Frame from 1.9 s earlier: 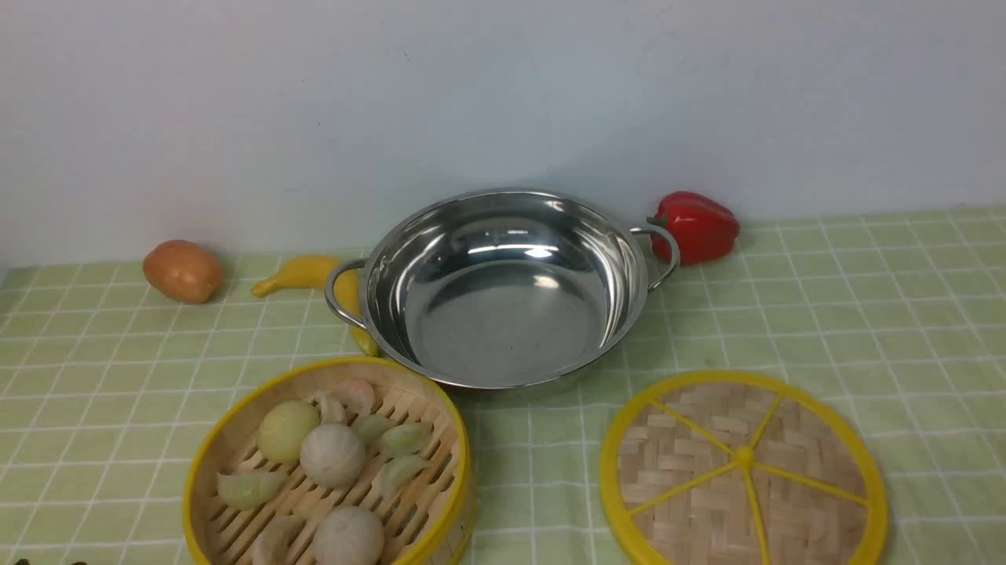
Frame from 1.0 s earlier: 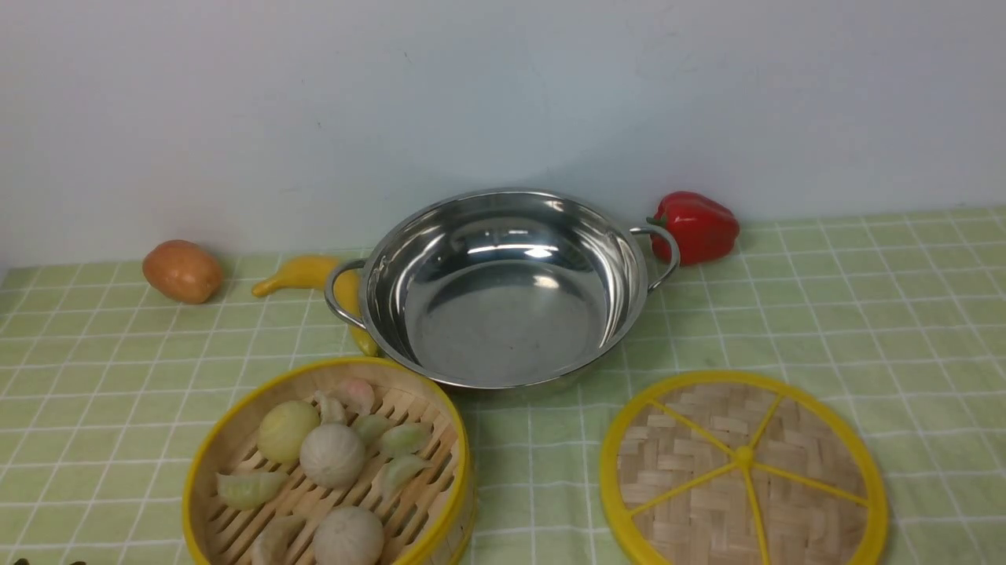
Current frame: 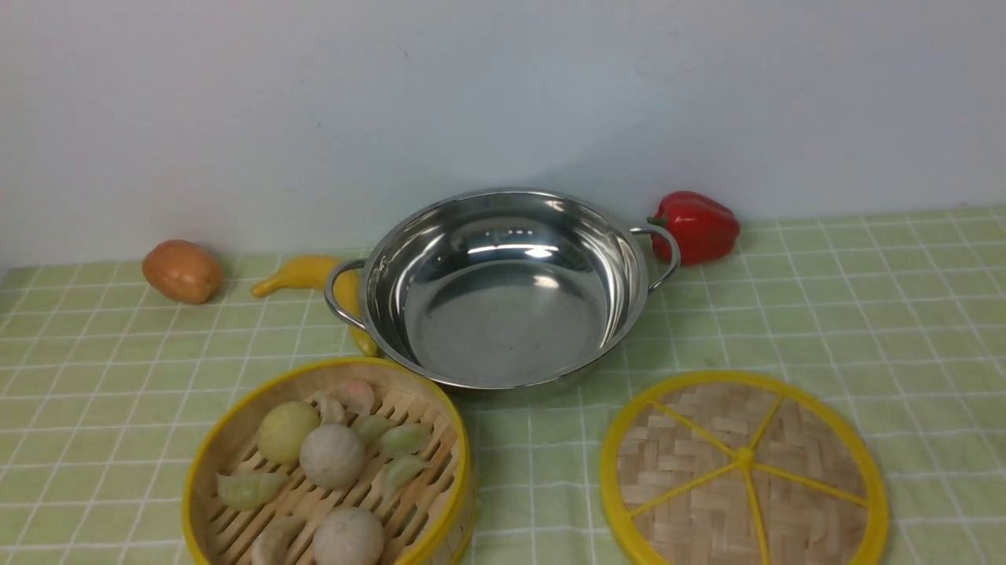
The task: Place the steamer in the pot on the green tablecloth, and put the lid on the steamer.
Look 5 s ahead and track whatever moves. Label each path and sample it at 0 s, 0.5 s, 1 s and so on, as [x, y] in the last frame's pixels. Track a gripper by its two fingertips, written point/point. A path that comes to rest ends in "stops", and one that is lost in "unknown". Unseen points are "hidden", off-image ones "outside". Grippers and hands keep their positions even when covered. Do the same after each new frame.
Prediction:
bamboo steamer with dumplings: [330, 480] [330, 480] [330, 480] [330, 480] [320, 479] [250, 481] [169, 482] [123, 444] [266, 291] [433, 194] [493, 226]
robot's left gripper: outside [9, 403]/[60, 396] [112, 475]/[154, 464] [170, 494]/[207, 485] [181, 514]/[193, 512] [99, 531]/[109, 529] [24, 543]/[33, 540] outside [34, 253]/[44, 250] [329, 191]/[336, 190] [385, 234]/[391, 234]
robot's right gripper: outside outside [1001, 367]/outside [1001, 365]/outside [1001, 361]/outside [1001, 359]/outside [1001, 350]/outside [1001, 352]/outside [1001, 356]/outside [1001, 362]/outside [1001, 366]/outside

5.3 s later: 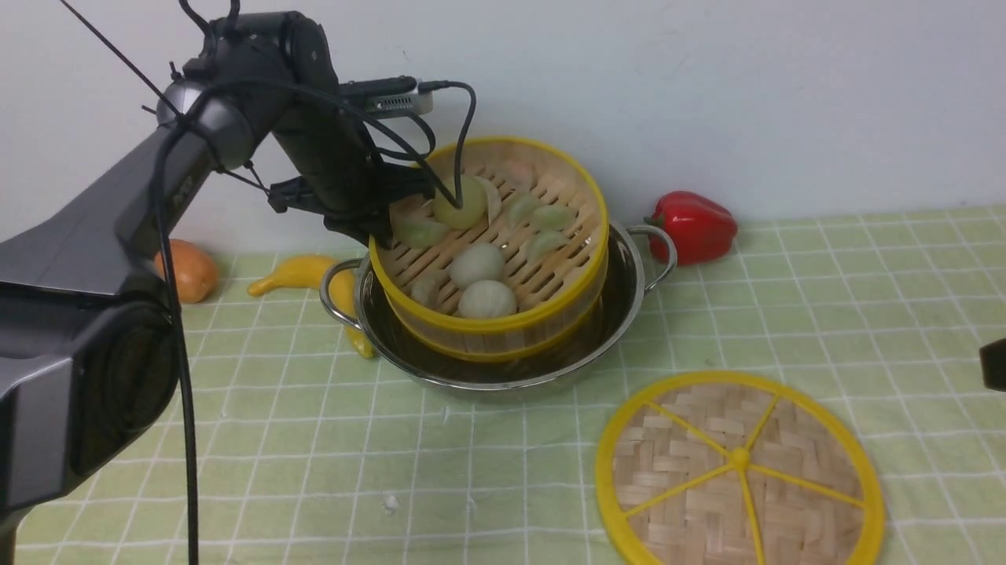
bamboo steamer with dumplings: [489, 250] [491, 267] [495, 280] stops
yellow-rimmed woven lid: [742, 476] [742, 476] [742, 476] [742, 476] [742, 476] [742, 476] [742, 476] [742, 476] [747, 477] [748, 412] [649, 286]
robot's left gripper: [382, 240]/[388, 239] [388, 261]/[394, 261] [390, 271]/[396, 271] [389, 265]/[415, 262] [367, 104]/[408, 95] outside outside [142, 469]/[142, 469] [144, 472]/[144, 472] [144, 472]/[144, 472] [136, 475]/[136, 475]
robot's right gripper: [1001, 366]/outside [1001, 366]/outside [1001, 366]/outside [1001, 365]/outside [946, 292]/[978, 299] [806, 441]/[835, 435] [758, 393]/[790, 387] [744, 446]/[775, 440] [728, 467]/[756, 462] [791, 460]/[811, 455] [642, 196]/[662, 194]

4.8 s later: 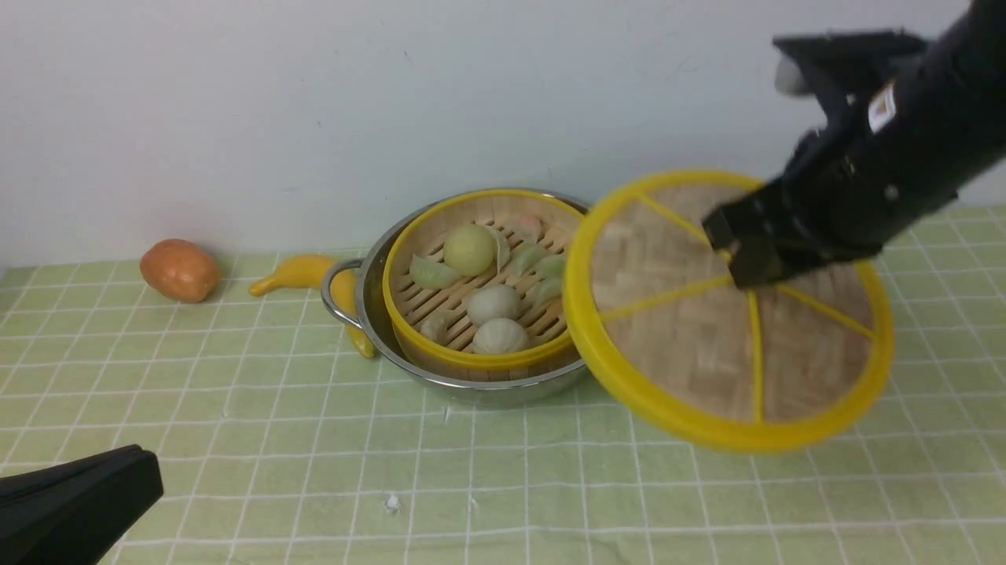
yellow-rimmed woven lid: [729, 311] [528, 248] [506, 257] [498, 259] [498, 268] stops
robot's left gripper: [143, 473]/[143, 473] [136, 481]/[136, 481] [132, 495]/[132, 495] [130, 495]/[131, 495] [131, 496]/[131, 496] [131, 496]/[131, 496] [131, 497]/[131, 497] [131, 497]/[131, 497] [137, 518]/[138, 518] [115, 460]/[118, 462] [42, 347]/[49, 350]
robot's right gripper: [741, 269]/[762, 267] [531, 216]/[549, 213] [504, 227]/[520, 223] [496, 226]/[511, 222] [491, 244]/[506, 239] [486, 239]/[500, 233] [483, 242]/[497, 235] [480, 244]/[494, 238] [479, 244]/[493, 237] [467, 138]/[526, 112] outside

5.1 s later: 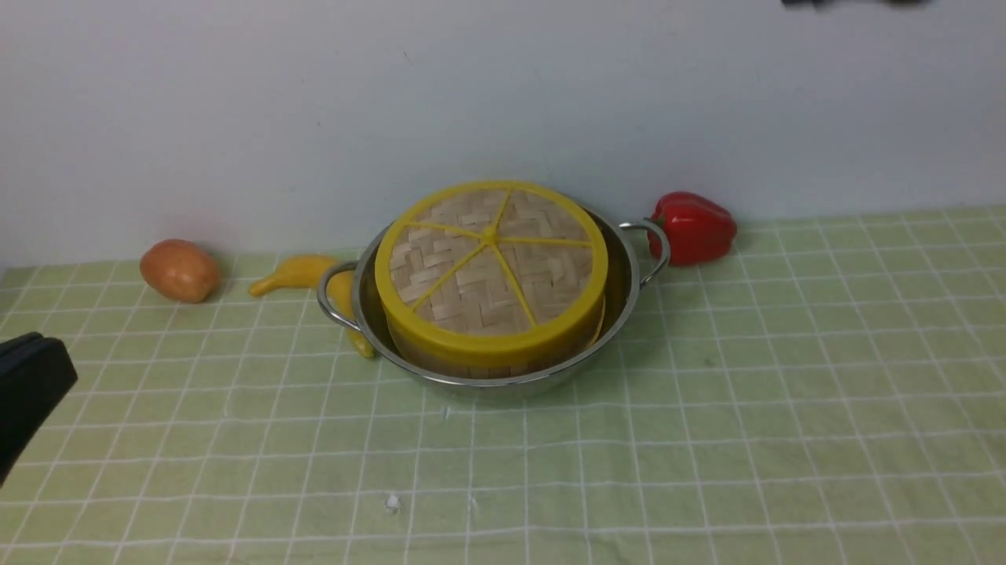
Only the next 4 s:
robot's left gripper: [49, 357]/[56, 359] [60, 375]/[72, 380] [58, 374]/[75, 382] [54, 376]/[77, 385] [52, 376]/[79, 387] [10, 375]/[43, 389] outside outside outside
robot's right gripper: outside [830, 385]/[830, 385] [839, 385]/[843, 382] outside outside outside stops

